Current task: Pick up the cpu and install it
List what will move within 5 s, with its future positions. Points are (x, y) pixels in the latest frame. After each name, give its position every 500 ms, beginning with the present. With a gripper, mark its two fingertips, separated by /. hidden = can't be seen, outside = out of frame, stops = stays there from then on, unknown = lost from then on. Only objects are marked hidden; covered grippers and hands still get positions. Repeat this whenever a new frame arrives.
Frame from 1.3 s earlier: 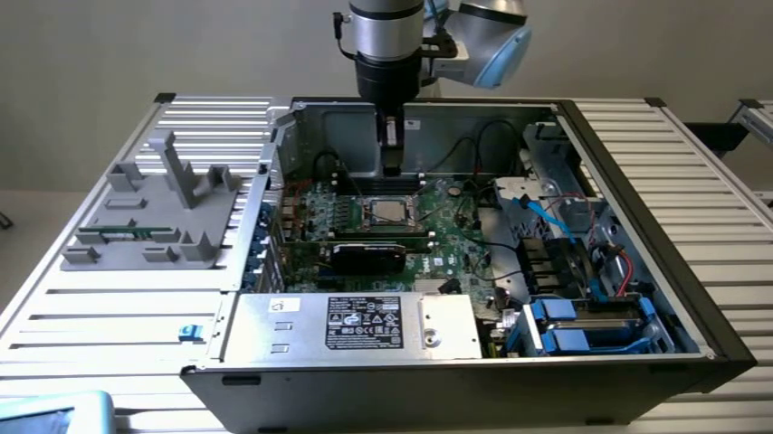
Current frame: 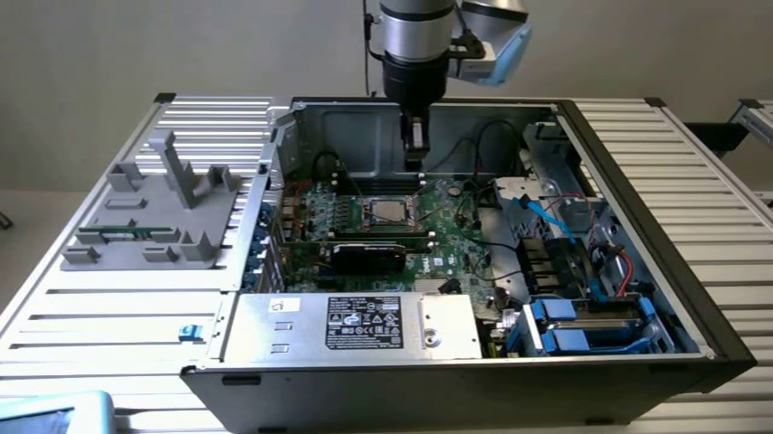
gripper: (412, 168)/(412, 167) (420, 169)/(420, 168) (429, 169)/(429, 169) (437, 170)/(437, 169) (445, 171)/(444, 170) (452, 172)/(452, 172) (455, 177)/(455, 176) (459, 181)/(459, 180) (461, 186)/(461, 185) (461, 190)/(461, 189) (460, 194)/(460, 193)

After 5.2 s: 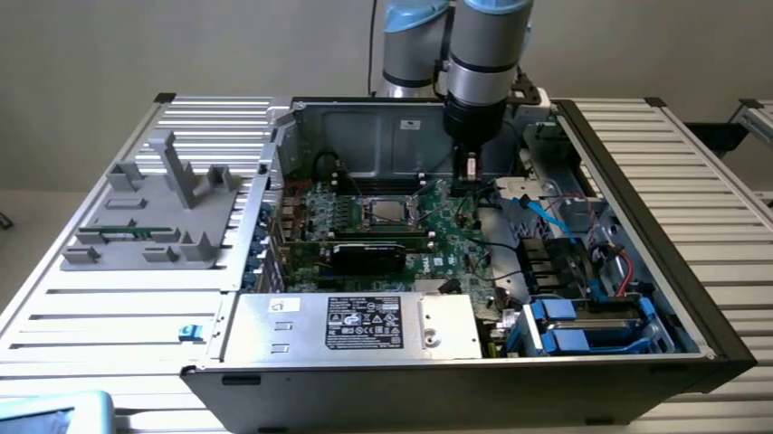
metal CPU socket retention plate: (426, 200) (424, 199) (422, 198) (420, 197) (417, 195) (409, 194) (397, 203) (390, 209) stops
gripper: (458, 194)/(458, 193) (451, 194)/(451, 193) (448, 191)/(448, 190) (443, 186)/(443, 186) (434, 184)/(434, 184) (423, 184)/(423, 183) (409, 184)/(409, 183) (397, 185)/(397, 184) (388, 188)/(388, 187) (382, 192)/(382, 191) (377, 196)/(377, 195)

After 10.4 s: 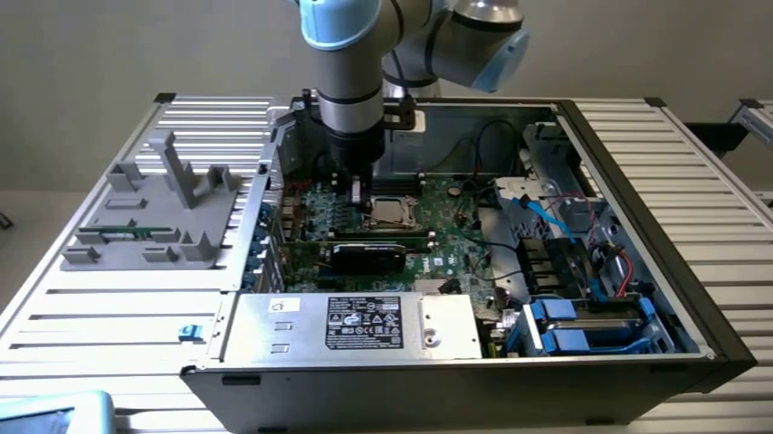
gripper: (364, 210)/(364, 209) (360, 208)/(360, 207) (357, 200)/(357, 199) (353, 191)/(354, 191) (350, 182)/(350, 181) (347, 172)/(347, 172) (341, 164)/(341, 164) (336, 162)/(336, 161) stops

